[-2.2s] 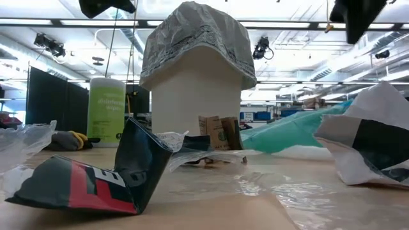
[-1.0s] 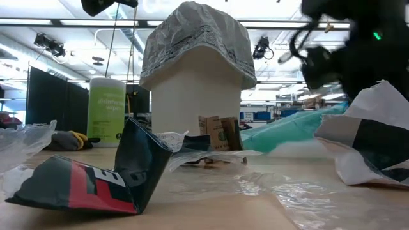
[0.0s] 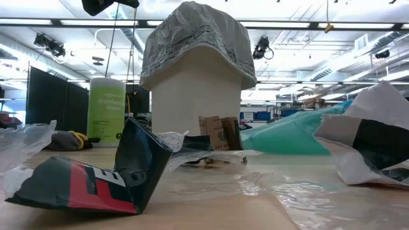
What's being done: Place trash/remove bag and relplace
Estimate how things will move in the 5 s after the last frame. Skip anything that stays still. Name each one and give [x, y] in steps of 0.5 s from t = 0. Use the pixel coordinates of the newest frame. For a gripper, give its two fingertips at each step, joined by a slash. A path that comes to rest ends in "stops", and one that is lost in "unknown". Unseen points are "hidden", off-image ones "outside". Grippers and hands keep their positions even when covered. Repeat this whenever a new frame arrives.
white foam sheet: hidden hidden hidden hidden hidden hidden [344, 135] [311, 89] hidden [197, 13] hidden
crumpled white and black paper: [369, 138] [369, 138] [369, 138] [369, 138] [369, 138] [369, 138] [367, 138] [359, 139] stops
robot's right gripper: outside outside/[210, 6] outside/[302, 7] [402, 67]/[376, 86] outside outside [376, 115]/[376, 115] outside outside outside outside

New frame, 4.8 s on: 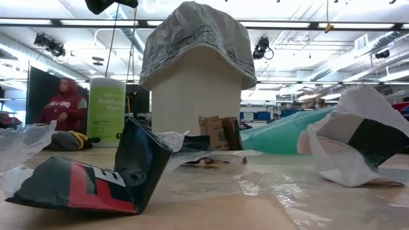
robot's left gripper: [136, 5]/outside [135, 5]/outside [127, 9]/outside [127, 8]/outside [127, 8]/outside [127, 8]/outside outside outside outside outside outside
robot's right gripper: outside outside/[280, 14] [347, 18]/[333, 72] [356, 117]/[350, 145] [363, 164]/[363, 164] outside outside outside [196, 11]/[201, 18] outside/[211, 9] outside

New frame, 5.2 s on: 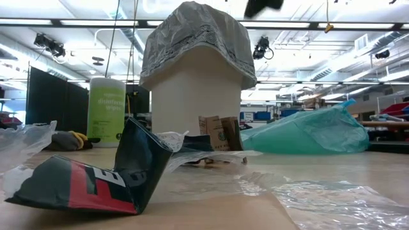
brown cardboard piece: [222, 138] [222, 138] [222, 138] [223, 134] [227, 117] hidden hidden hidden hidden hidden hidden
robot's right gripper: outside/[245, 21] [223, 78]/[232, 93] [216, 104]/[229, 115] [216, 124]/[230, 134] [223, 120]/[224, 120] outside outside [199, 1]/[203, 8] outside outside/[206, 13] [169, 71]/[179, 85]

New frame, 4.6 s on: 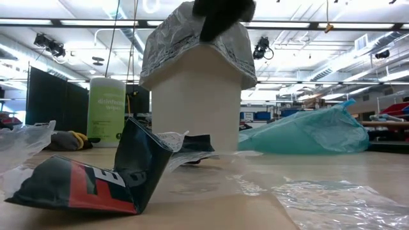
small black wrapper: [194, 148] [194, 148] [205, 149] [216, 151] hidden hidden hidden hidden hidden hidden hidden
clear plastic bag: [206, 174] [206, 174] [234, 178] [262, 182] [262, 182] [262, 182] [262, 182] [262, 182] [262, 182] [261, 188] [257, 197]
crumpled white receipt: [163, 147] [163, 147] [160, 148] [157, 148] [154, 150] stops
robot's right gripper: [195, 24]/[201, 45] [167, 86]/[177, 97] [182, 166]/[192, 164] [212, 149]/[212, 149] outside outside [203, 7]/[208, 13] outside outside/[258, 29] [244, 90]/[238, 128] outside

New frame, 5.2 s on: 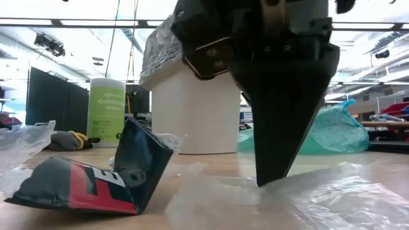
clear plastic bag: [256, 195] [208, 168] [198, 165] [198, 166] [199, 167] [202, 172] [160, 136] hidden hidden hidden hidden
shiny clear plastic film: [337, 203] [301, 203] [294, 203] stops
black and red packaging: [99, 177] [97, 177] [97, 177] [97, 177] [97, 177] [97, 177] [82, 180] [74, 180] stops
crumpled white receipt: [153, 149] [149, 148] [148, 148] [148, 148] [148, 148] [148, 148] [148, 148] [145, 151] stops
robot's right gripper: [269, 218]/[269, 217] [211, 55]/[211, 55] outside [189, 57]/[198, 85] [200, 138]/[212, 148] [221, 174]/[229, 171] [204, 139]/[204, 139] outside outside [206, 9]/[213, 17] outside

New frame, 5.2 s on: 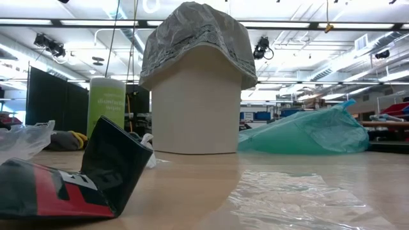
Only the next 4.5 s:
shiny clear plastic film: [294, 203] [294, 203] [294, 203] [279, 201] [253, 197] [233, 195] hidden hidden hidden hidden
robot's right gripper: outside [283, 14]/[282, 39] [274, 88]/[266, 106] [272, 143]/[251, 154] outside/[270, 211] [277, 218]/[275, 215] [233, 59]/[233, 59] outside [206, 9]/[207, 10] [201, 5]/[209, 14]

